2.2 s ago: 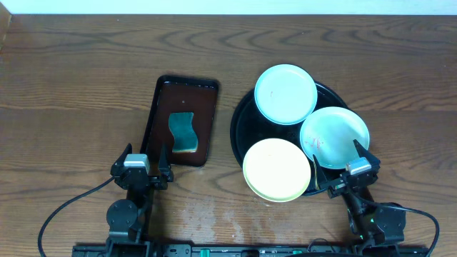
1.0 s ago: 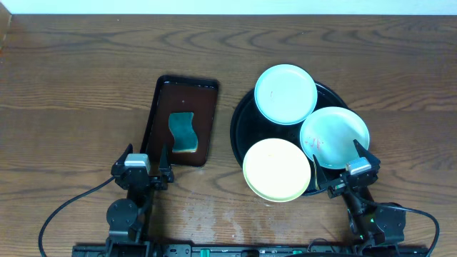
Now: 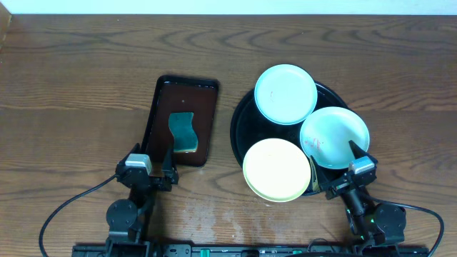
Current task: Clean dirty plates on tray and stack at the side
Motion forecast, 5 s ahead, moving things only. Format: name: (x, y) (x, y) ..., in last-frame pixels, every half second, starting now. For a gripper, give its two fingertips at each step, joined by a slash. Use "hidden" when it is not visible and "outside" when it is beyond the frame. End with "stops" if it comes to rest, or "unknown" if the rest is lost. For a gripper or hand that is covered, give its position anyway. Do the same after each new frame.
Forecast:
green and yellow sponge: (183, 132) (183, 132) (183, 133) (184, 134) (184, 134) (184, 134) (184, 135) (184, 136) (184, 138) (181, 138) (204, 140)
robot's left gripper: (139, 145)/(169, 146) (136, 126)/(169, 130) (158, 127)/(186, 123) (175, 142)/(193, 138) (182, 142)/(192, 140) (170, 122)/(191, 118) (174, 127)/(185, 125) (176, 127)/(190, 124) (181, 134)/(183, 134) (173, 128)/(174, 128) (189, 134)/(191, 133)
robot's right gripper: (312, 156)/(348, 143) (319, 149)/(358, 133) (306, 128)/(339, 121) (301, 132)/(331, 125) (302, 132)/(330, 125) (302, 132)/(330, 126) (302, 133)/(330, 126) (302, 136)/(330, 130) (306, 141)/(333, 136) (314, 158)/(333, 160) (305, 167)/(306, 167)

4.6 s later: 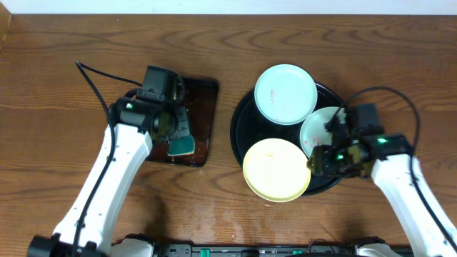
green and yellow sponge: (181, 137) (210, 141) (239, 145) (268, 148) (260, 146) (256, 143) (273, 149) (263, 150) (249, 143) (220, 128) (190, 129)
yellow plate: (276, 170) (274, 163) (272, 156) (270, 148) (268, 148) (267, 148) (269, 150) (267, 151) (265, 150) (266, 151) (270, 152)
light blue plate: (286, 94) (287, 93) (289, 91) (291, 89) (292, 90) (294, 90) (290, 90) (288, 90) (289, 91) (287, 91) (285, 91)
robot's left gripper: (175, 128)/(176, 128) (192, 134)/(193, 134) (213, 128)/(215, 128) (270, 140)/(271, 140) (268, 143)/(269, 143) (250, 138)/(252, 138) (282, 147)/(283, 147) (250, 145)/(251, 145) (238, 134)/(239, 135) (218, 118)/(220, 119) (180, 122)/(182, 121)
robot's right gripper: (309, 164)/(327, 166) (304, 161)/(304, 161) (302, 148)/(302, 148) (301, 149)/(301, 149) (302, 151)/(302, 151) (300, 152)/(300, 152) (302, 152)/(302, 152) (301, 152)/(301, 152) (298, 153)/(298, 153) (300, 153)/(300, 153) (303, 154)/(303, 154)

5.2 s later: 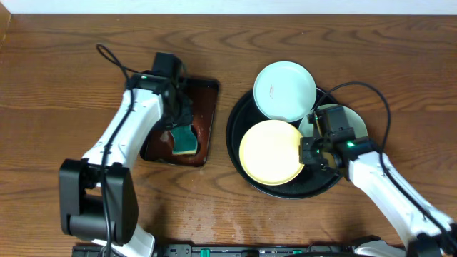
yellow plate: (272, 152) (295, 135) (313, 137) (303, 145) (295, 148) (290, 138) (281, 129) (276, 122) (277, 123) (279, 124) (282, 125)
robot's left gripper: (170, 123)/(186, 119) (157, 116)/(182, 109) (147, 126)/(177, 120) (148, 127)/(178, 120) stops
robot's right gripper: (307, 147)/(307, 147) (322, 121)/(322, 121) (307, 126)/(307, 126) (326, 128)/(343, 130) (318, 138)/(330, 140) (329, 130)/(329, 130) (315, 123)/(315, 123) (304, 118)/(304, 118) (301, 122)/(301, 122) (301, 122)/(301, 122) (308, 122)/(308, 122)

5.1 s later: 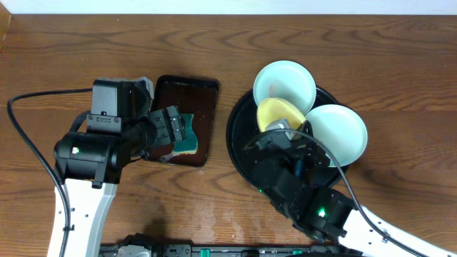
yellow plate: (283, 125) (301, 127) (345, 128) (388, 129) (409, 130) stops
light blue plate: (333, 136) (333, 136) (333, 136) (333, 136) (333, 136) (325, 140) (314, 146) (302, 151) (297, 151) (291, 152) (291, 152)
robot's left gripper: (148, 127)/(181, 120) (148, 127)/(181, 120) (148, 127)/(182, 120) (148, 127)/(182, 120) (148, 127)/(182, 120) (148, 127)/(182, 120) (148, 127)/(182, 120) (148, 127)/(182, 120) (154, 129)/(183, 122) (180, 140)/(188, 138) (171, 137)/(191, 133)
robot's right gripper: (307, 124)/(307, 124) (365, 119)/(365, 119) (455, 146)/(455, 146) (430, 142)/(439, 157) (373, 125)/(387, 134) (368, 140)/(368, 140) (357, 146)/(357, 146) (317, 152)/(328, 155) (313, 139)/(325, 139) (314, 146)/(326, 147) (314, 147)/(326, 147)

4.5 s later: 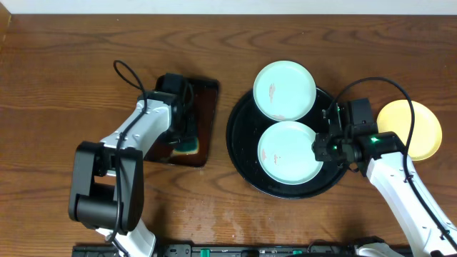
green and yellow sponge: (184, 136) (184, 137) (185, 138) (189, 132) (229, 135) (271, 149) (288, 156) (290, 150) (292, 151) (278, 153) (255, 142)
robot's left gripper: (181, 140)/(187, 138) (170, 136)/(190, 131) (181, 131)/(184, 130) (180, 131)/(181, 131) (235, 114)/(237, 114) (286, 140)/(288, 140) (274, 147)/(276, 147) (262, 136)/(264, 136) (298, 144)/(300, 145) (276, 147)/(278, 147) (254, 131)/(256, 131)
robot's right gripper: (314, 147)/(326, 147) (314, 147)/(326, 147) (314, 147)/(326, 147) (321, 143)/(333, 144) (318, 149)/(325, 150) (319, 151)/(319, 151) stops

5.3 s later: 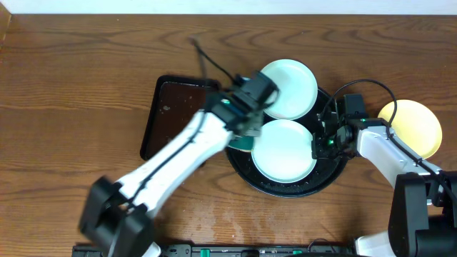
green and yellow sponge: (243, 136) (188, 132) (177, 131) stops
light blue plate: (284, 151) (284, 151) (285, 145) (280, 128) (281, 126) (283, 127) (284, 127) (299, 123) (375, 105) (408, 125) (411, 131)
robot's left gripper: (235, 118)/(238, 118) (171, 119)/(178, 118) (156, 115)/(183, 109) (150, 112)/(181, 104) stops
robot's right gripper: (316, 152)/(316, 152) (316, 151)/(316, 151) (317, 140)/(317, 140) (315, 117)/(315, 117) (306, 123)/(306, 123) (308, 124)/(308, 124) (307, 124)/(307, 124) (319, 118)/(319, 118) (405, 117)/(405, 117) (442, 148)/(444, 151) (364, 94)/(379, 100)

